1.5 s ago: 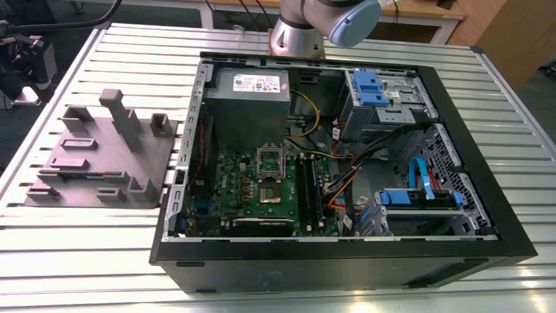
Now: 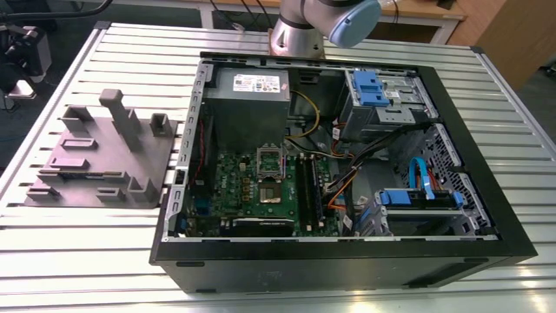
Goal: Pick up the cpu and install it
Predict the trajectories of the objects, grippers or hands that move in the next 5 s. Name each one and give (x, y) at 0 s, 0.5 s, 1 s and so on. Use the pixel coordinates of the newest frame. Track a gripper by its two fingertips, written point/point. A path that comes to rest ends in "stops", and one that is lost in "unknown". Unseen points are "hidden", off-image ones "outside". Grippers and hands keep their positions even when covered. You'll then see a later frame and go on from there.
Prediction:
silver CPU chip: (23, 90) (20, 87) (17, 84) (15, 82) (12, 79) (10, 77) stops
gripper: (47, 98)/(21, 96) (46, 96)/(19, 94) (44, 94)/(17, 93) (43, 92)/(16, 91) (41, 89)/(13, 88) (38, 86)/(10, 84) (35, 83)/(7, 81) (35, 82)/(7, 81) (35, 82)/(7, 81) (38, 82)/(9, 81) (41, 82)/(12, 81)

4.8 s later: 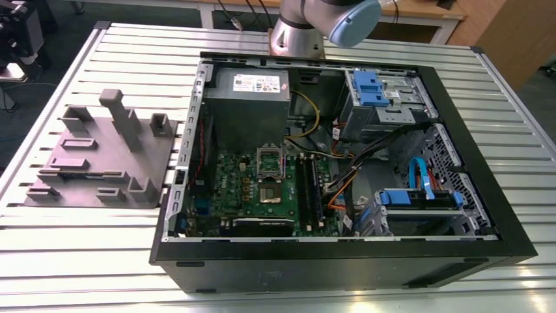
silver CPU chip: (11, 73) (12, 74) (13, 74) (14, 75) (12, 76) (12, 77) (12, 79) (14, 81) (17, 82) (22, 83) (26, 83)
gripper: (39, 82)/(11, 81) (42, 82)/(14, 81) (42, 83)/(14, 81) (42, 84)/(13, 82) (41, 85)/(12, 84) (40, 87)/(11, 85) (40, 88)/(11, 87) (42, 90)/(13, 88) (45, 90)/(16, 89) (50, 91)/(21, 90) (54, 92)/(25, 90)

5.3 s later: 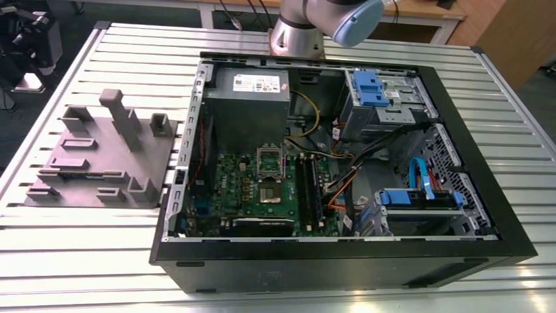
silver CPU chip: (29, 83) (31, 84) (33, 84) (35, 84) (37, 84) (39, 84) (40, 84) (42, 84) stops
gripper: (56, 92)/(27, 90) (59, 93)/(30, 91) (62, 93)/(34, 91) (64, 93)/(35, 91) (65, 93)/(36, 91) (66, 93)/(37, 91) (67, 93)/(38, 91) (68, 93)/(40, 91) stops

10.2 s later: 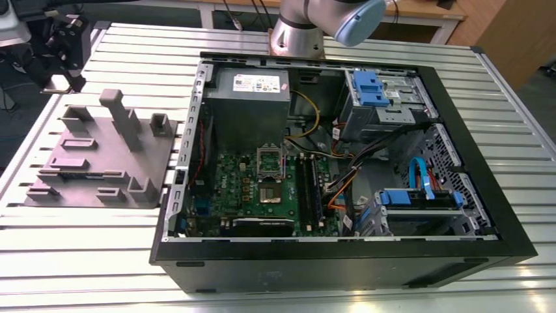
silver CPU chip: (57, 84) (58, 84) (59, 84) (61, 84) (62, 84) (64, 84) (66, 84) (67, 84) stops
gripper: (82, 93)/(54, 91) (83, 93)/(54, 91) (84, 93)/(56, 91) (86, 93)/(58, 92) (88, 93)/(59, 92) (89, 93)/(61, 92) (90, 93)/(62, 92) (91, 93)/(63, 92) stops

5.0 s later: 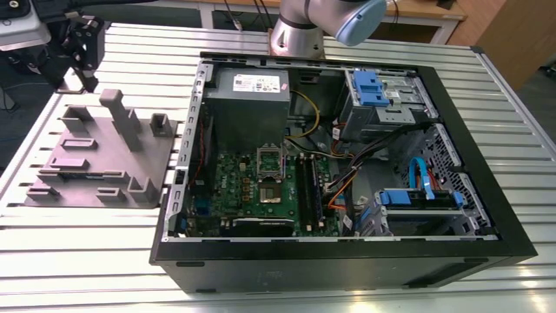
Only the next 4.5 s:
silver CPU chip: (70, 84) (72, 84) (74, 84) (76, 84) (78, 84) (80, 84) (83, 84) (88, 84) (97, 85) (105, 85)
gripper: (94, 93)/(66, 92) (95, 93)/(67, 92) (98, 93)/(69, 92) (100, 94)/(72, 92) (101, 94)/(73, 92) (103, 94)/(75, 92) (106, 94)/(78, 92) (109, 94)/(81, 92) (113, 94)/(85, 92) (126, 94)/(98, 92)

